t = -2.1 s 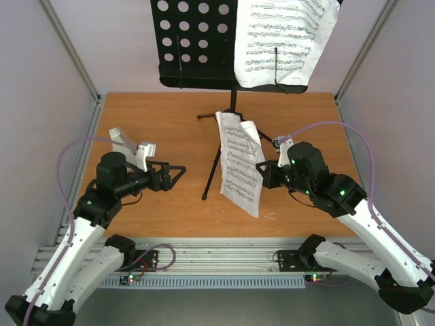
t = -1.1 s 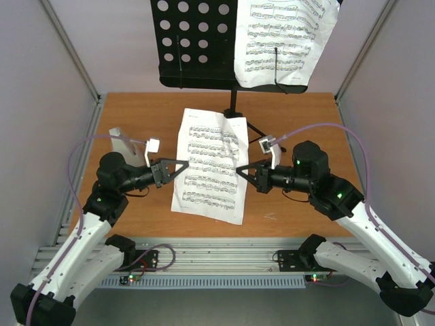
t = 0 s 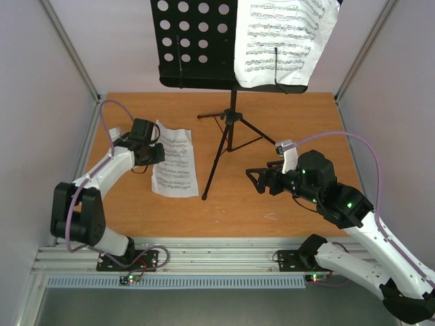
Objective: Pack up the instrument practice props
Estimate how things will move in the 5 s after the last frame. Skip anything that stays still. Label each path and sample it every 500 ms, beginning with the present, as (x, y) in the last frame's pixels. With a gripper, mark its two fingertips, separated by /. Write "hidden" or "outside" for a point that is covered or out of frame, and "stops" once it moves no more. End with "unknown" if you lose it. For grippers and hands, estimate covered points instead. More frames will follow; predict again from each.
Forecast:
white sheet music page: (174, 162) (179, 159) (183, 159) stops
robot's left gripper: (159, 156)/(159, 156) (150, 149)/(166, 149) (134, 134)/(160, 131) (155, 102)/(174, 108) (212, 60)/(229, 69) (226, 56)/(242, 61) (236, 56)/(250, 59) (239, 53)/(248, 56) (246, 55)/(246, 55) (244, 58)/(244, 58) (238, 61)/(238, 61)
robot's right gripper: (246, 176)/(265, 158) (248, 175)/(270, 157) (264, 159)/(292, 144) (271, 117)/(297, 103) (258, 74)/(279, 63) (266, 71)/(283, 64) (266, 73)/(280, 68) (269, 71)/(276, 68) (271, 69)/(272, 69) (274, 73)/(274, 73) (276, 74)/(276, 74)

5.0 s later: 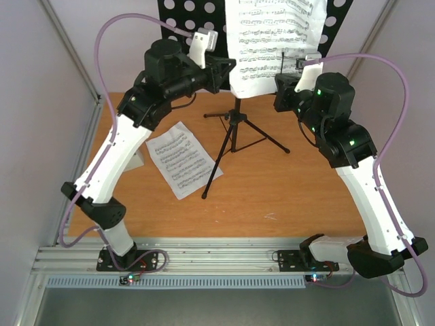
white sheet music page: (274, 44) (219, 38) (191, 65) (190, 101) (214, 146) (222, 162) (209, 159) (192, 151) (168, 153) (168, 155) (171, 157)
robot's left gripper: (236, 62)/(236, 62) (186, 65)/(186, 65) (129, 83)/(129, 83) (140, 108)/(140, 108) (166, 134)/(166, 134) (198, 173)/(198, 173) (183, 173)/(183, 173) (172, 166)/(172, 166) (159, 169)/(159, 169) (153, 174)/(161, 170) (130, 163)/(151, 154)
robot's right gripper: (276, 74)/(277, 74) (278, 74)/(278, 74) (277, 73)/(277, 73) (272, 76)/(282, 72) (269, 88)/(303, 74) (293, 119)/(330, 105) (301, 142)/(335, 131) (299, 144)/(333, 133) (299, 145)/(332, 134) (296, 145)/(330, 135) (284, 156)/(314, 143)

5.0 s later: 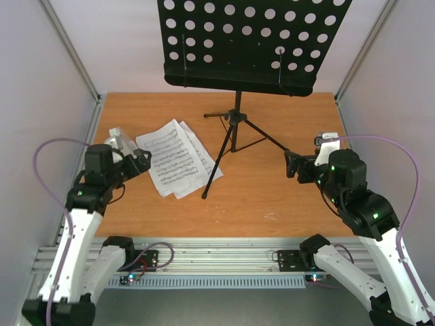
black perforated tripod music stand: (248, 58) (248, 58) (248, 58) (248, 58) (248, 58) (253, 60) (264, 63) (273, 68) stops
robot's left gripper: (130, 163)/(151, 154) (184, 160)/(201, 161) (210, 169)/(223, 172) (215, 166)/(224, 169) (219, 169)/(222, 170) (226, 174)/(228, 176) (235, 183)/(237, 185) (244, 191)/(250, 194) (216, 166)/(238, 176) (192, 163)/(214, 171) (189, 164)/(211, 172)
robot's right gripper: (284, 156)/(314, 143) (279, 165)/(307, 149) (277, 169)/(303, 154) (274, 169)/(300, 154) (272, 169)/(298, 154) (271, 170)/(297, 156) (270, 169)/(295, 157) (265, 164)/(290, 153) (266, 151)/(286, 141) (251, 133)/(264, 125) (251, 122)/(259, 116)

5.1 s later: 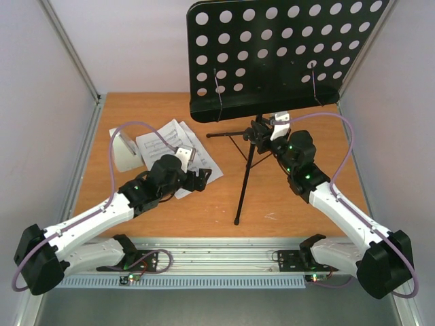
black perforated tripod music stand: (274, 69) (273, 70) (269, 82) (265, 94) (264, 98) (265, 98) (267, 98) (268, 98) (268, 98) (270, 98) (272, 98)
robot's left gripper: (189, 164)/(211, 172) (188, 166)/(210, 175) (190, 166)/(211, 177) (196, 164)/(215, 179) (217, 159)/(230, 176) (229, 150)/(239, 165) (237, 150)/(243, 163) (241, 150)/(246, 161) (243, 153)/(246, 160) stops
robot's right gripper: (251, 122)/(258, 116) (252, 121)/(256, 118) (250, 134)/(254, 129) (245, 141)/(249, 136) (248, 150)/(261, 135) (253, 154)/(268, 139) (256, 159)/(272, 143) (258, 161)/(274, 145) (259, 162)/(276, 146) stops

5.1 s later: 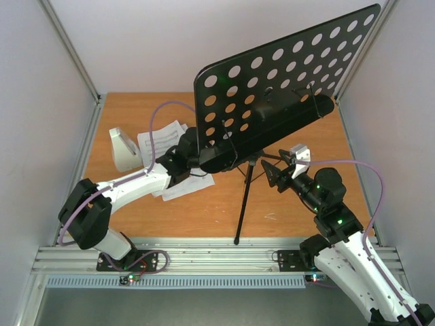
robot's left gripper: (245, 156)/(249, 158) (232, 150)/(245, 158) (236, 151)/(243, 164) (242, 150)/(248, 164) (246, 153)/(249, 161) (246, 154)/(249, 160) (246, 156)/(250, 158) (239, 155)/(249, 158) (235, 152)/(243, 165) (240, 152)/(247, 168) (245, 152)/(249, 163)
robot's right gripper: (262, 162)/(278, 147) (265, 164)/(283, 149) (266, 165)/(284, 150) (266, 166)/(284, 151) (267, 166)/(285, 151) (267, 166)/(285, 151) (268, 166)/(286, 151) stops

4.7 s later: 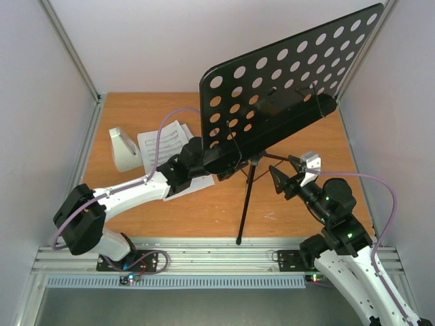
black perforated tripod music stand: (277, 98) (277, 98) (275, 98) (271, 98) (271, 98) (271, 98) (272, 95) (273, 93) (275, 89) (285, 89) (300, 91)
robot's left gripper: (243, 151)/(248, 164) (246, 155)/(249, 162) (245, 155)/(248, 161) (244, 157)/(247, 159) (234, 146)/(246, 151) (228, 178)/(240, 188) (234, 202)/(245, 214) (236, 217)/(246, 227) (247, 221)/(249, 223) (242, 217)/(244, 219) (240, 210)/(242, 212)
robot's right gripper: (269, 168)/(288, 153) (269, 168)/(288, 153) (269, 168)/(288, 153) (269, 168)/(289, 153) (266, 163)/(286, 147) (249, 146)/(264, 131) (248, 138)/(252, 133) (249, 136)/(253, 131) (251, 134)/(255, 130) (253, 133)/(258, 129) (256, 132)/(261, 128)

